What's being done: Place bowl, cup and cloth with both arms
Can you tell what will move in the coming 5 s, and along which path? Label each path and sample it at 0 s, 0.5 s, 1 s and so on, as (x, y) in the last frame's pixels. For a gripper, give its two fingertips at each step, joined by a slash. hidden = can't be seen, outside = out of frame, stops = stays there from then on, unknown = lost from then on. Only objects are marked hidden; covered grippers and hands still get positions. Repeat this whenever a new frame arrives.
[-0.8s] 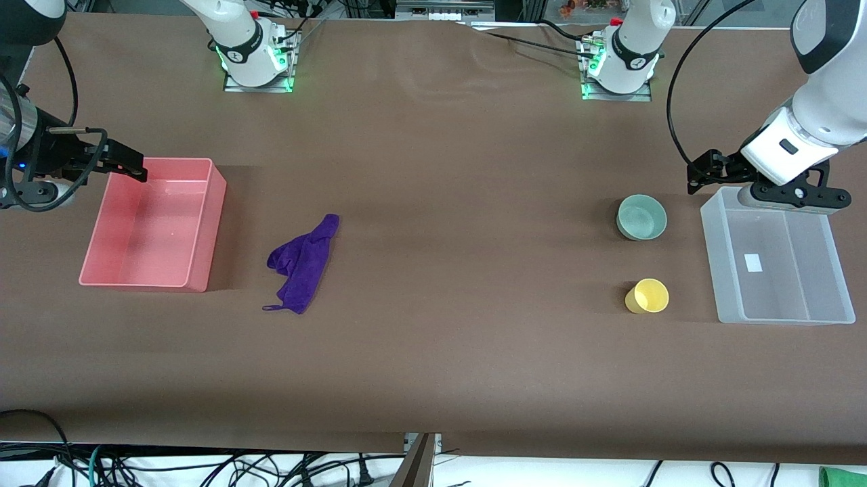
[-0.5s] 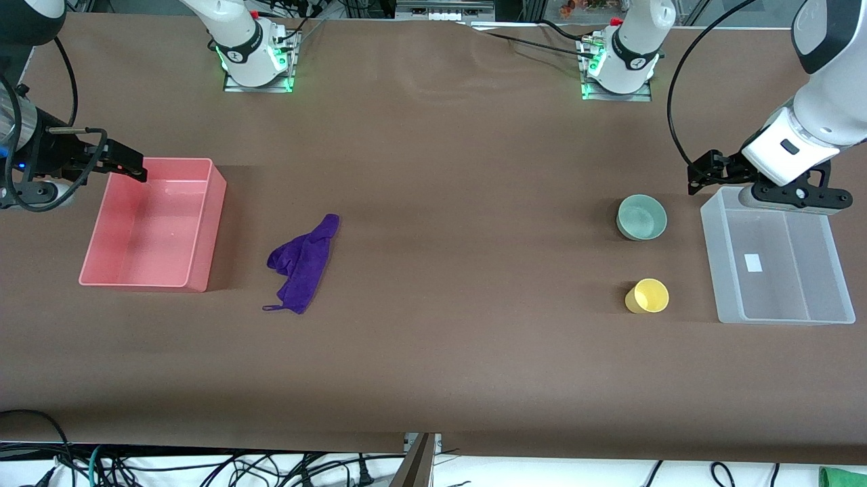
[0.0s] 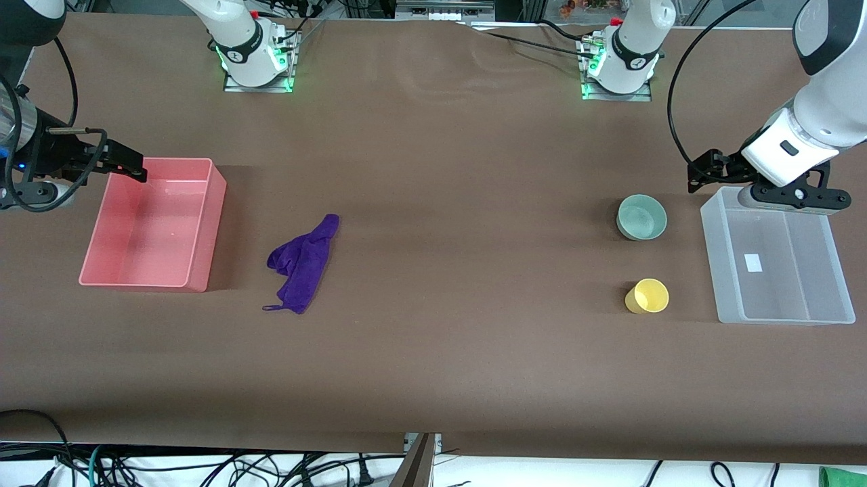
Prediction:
purple cloth: (303, 262) (303, 262) (303, 262) (303, 262) (303, 264) (301, 267) (254, 257) (170, 232) (146, 222) (165, 225) (175, 225)
green bowl: (641, 216) (641, 216) (641, 216) (641, 216) (641, 216) (641, 216) (639, 216) (671, 213) (714, 221) (750, 237) (752, 243)
robot's left gripper: (692, 188)/(743, 193) (690, 184)/(740, 189) (689, 183)/(739, 188) (683, 174)/(729, 185) (667, 208)/(700, 230) (645, 210)/(670, 233) (643, 222)/(656, 236) (670, 231)/(670, 232) (770, 232)/(771, 233) (773, 252)/(775, 254) (774, 247)/(798, 269)
robot's right gripper: (89, 180)/(143, 177) (93, 183)/(147, 180) (166, 223)/(214, 216) (225, 255)/(266, 249) (282, 258)/(317, 257) (293, 258)/(310, 257) (261, 258)/(265, 258) (158, 217)/(163, 217) (138, 211)/(142, 211) (160, 217)/(169, 216) (114, 218)/(154, 213)

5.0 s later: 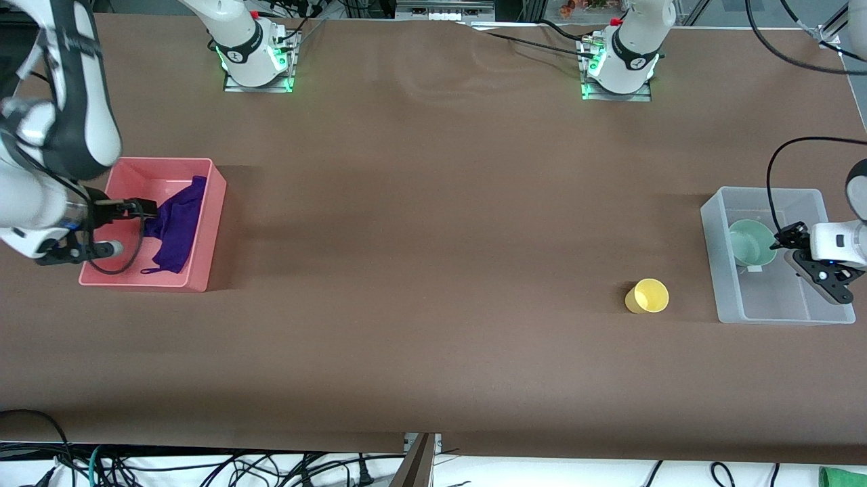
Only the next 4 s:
yellow cup: (648, 296) (648, 296) (648, 296) (650, 291) (748, 237) (766, 228) hidden hidden (755, 231)
robot's left gripper: (774, 247)/(798, 269) (700, 257)/(736, 275) (648, 287)/(669, 291) (662, 294)/(663, 294) (760, 237)/(762, 238) (783, 234)/(784, 235) (765, 230)/(788, 242) (697, 228)/(741, 243) (691, 207)/(742, 214)
robot's right gripper: (113, 218)/(154, 213) (123, 202)/(172, 192) (106, 195)/(159, 186) (113, 184)/(168, 179) (98, 186)/(153, 183) stops

